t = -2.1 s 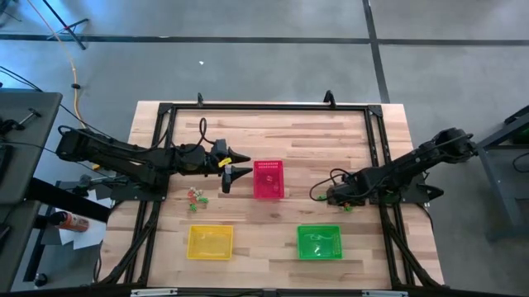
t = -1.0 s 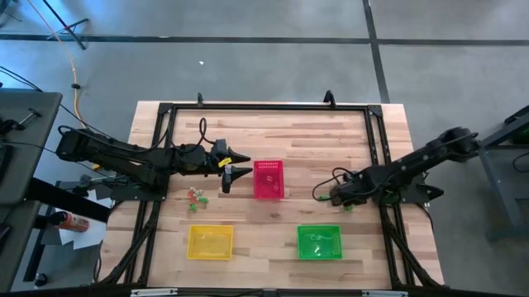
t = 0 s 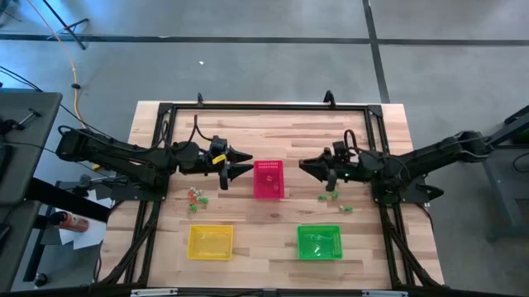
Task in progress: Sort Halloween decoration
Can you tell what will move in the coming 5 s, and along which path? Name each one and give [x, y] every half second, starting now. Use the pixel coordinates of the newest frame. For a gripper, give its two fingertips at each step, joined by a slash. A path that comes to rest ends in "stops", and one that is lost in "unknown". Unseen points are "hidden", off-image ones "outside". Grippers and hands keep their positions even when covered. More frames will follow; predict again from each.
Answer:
small red decoration: [300, 164] [287, 169] [282, 170] [275, 172] hidden hidden [265, 186] stops
robot's left gripper: [253, 158]/[254, 166] [253, 158]/[254, 166] [253, 158]/[254, 166] [250, 145]/[249, 154] [251, 145]/[249, 154] [251, 145]/[249, 154] [250, 145]/[250, 154] [251, 145]/[250, 154] [253, 151]/[253, 161] [256, 155]/[256, 167] [239, 163]/[241, 173]
robot's right gripper: [299, 165]/[299, 162] [284, 172]/[285, 167] [284, 171]/[285, 167] [267, 179]/[267, 174] [271, 184]/[272, 180] [270, 186]/[272, 181] [270, 189]/[272, 178] [281, 164]/[284, 152] [281, 169]/[283, 155] stops

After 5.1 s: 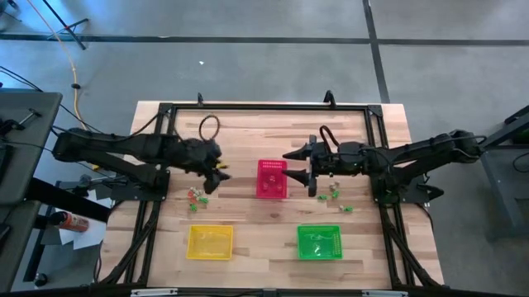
small gray decoration: [197, 195] hidden hidden hidden [213, 170] [218, 168] [218, 168] [218, 168] [218, 168] hidden hidden
robot's left gripper: [224, 168]/[228, 177] [190, 190]/[199, 193] [183, 192]/[193, 193] [183, 193]/[192, 194] [183, 193]/[193, 195] [185, 191]/[194, 194] [184, 192]/[192, 194] [186, 192]/[190, 193] [186, 192]/[190, 193] [188, 194]/[192, 195] [213, 177]/[215, 179]

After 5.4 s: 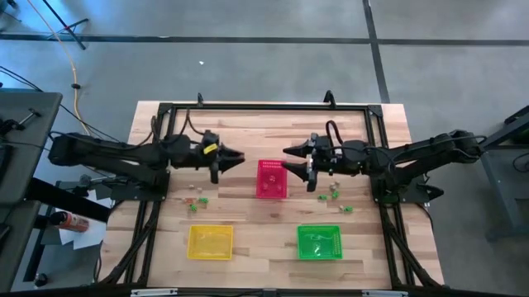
small red decoration: [244, 157] [260, 153] [266, 154] [271, 156] hidden hidden hidden [274, 190] stops
robot's left gripper: [245, 155]/[246, 159] [266, 150]/[267, 156] [268, 150]/[268, 157] [276, 157]/[276, 163] [275, 174]/[275, 180] [273, 177]/[273, 182] [270, 175]/[271, 184] [262, 153]/[264, 163] [247, 144]/[250, 154] [247, 144]/[250, 155] [247, 151]/[248, 162]
robot's right gripper: [282, 163]/[284, 151] [281, 163]/[284, 148] [281, 163]/[284, 149] [290, 143]/[294, 129] [291, 144]/[295, 131] [291, 145]/[295, 132] [291, 145]/[295, 132] [291, 144]/[295, 132] [290, 157]/[291, 143] [282, 163]/[282, 149] [281, 161]/[283, 147]

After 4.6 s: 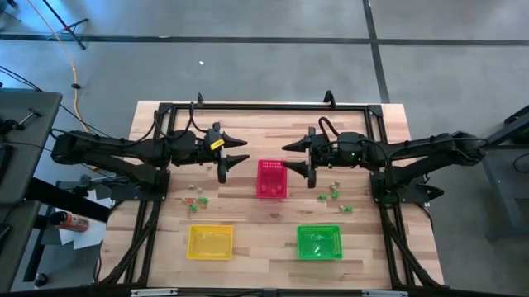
robot's left gripper: [247, 144]/[250, 155] [243, 160]/[244, 170] [196, 194]/[196, 205] [186, 194]/[187, 204] [188, 196]/[188, 206] [188, 196]/[188, 206] [189, 195]/[189, 205] [189, 197]/[189, 206] [188, 200]/[188, 204] [188, 200]/[188, 205] [200, 194]/[201, 199]

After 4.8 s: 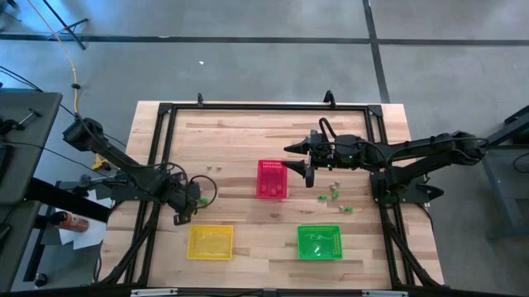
small red decoration: hidden [229, 178] [251, 139] [266, 148] [269, 150] [272, 154] [276, 174] [278, 181] [279, 188] stops
robot's left gripper: [190, 200]/[190, 204] [230, 174]/[232, 178] [254, 137]/[255, 142] [268, 145]/[268, 150] [268, 145]/[268, 150] [274, 152]/[275, 157] [277, 176]/[277, 181] [275, 176]/[275, 181] [271, 167]/[272, 178] [258, 139]/[261, 151] [249, 147]/[251, 158]
robot's right gripper: [282, 162]/[284, 150] [282, 162]/[284, 150] [282, 158]/[283, 143] [281, 161]/[283, 146] [281, 160]/[283, 145] [291, 144]/[295, 129] [291, 144]/[295, 129] [291, 145]/[295, 131] [291, 145]/[295, 131] [291, 149]/[294, 134] [290, 154]/[292, 139]

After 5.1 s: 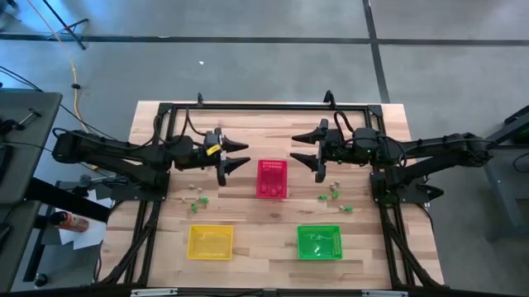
small green decoration: [322, 198] [322, 198] hidden [322, 198] hidden hidden hidden [291, 167] [278, 163] [278, 163] [266, 188]
robot's right gripper: [290, 154]/[292, 139] [291, 158]/[293, 146] [322, 197]/[323, 185] [324, 200]/[325, 188] [324, 202]/[325, 190] [325, 195]/[326, 195] [326, 182]/[326, 181] [288, 167]/[288, 167] [279, 164]/[279, 163] [279, 164]/[279, 164] [270, 188]/[269, 187]

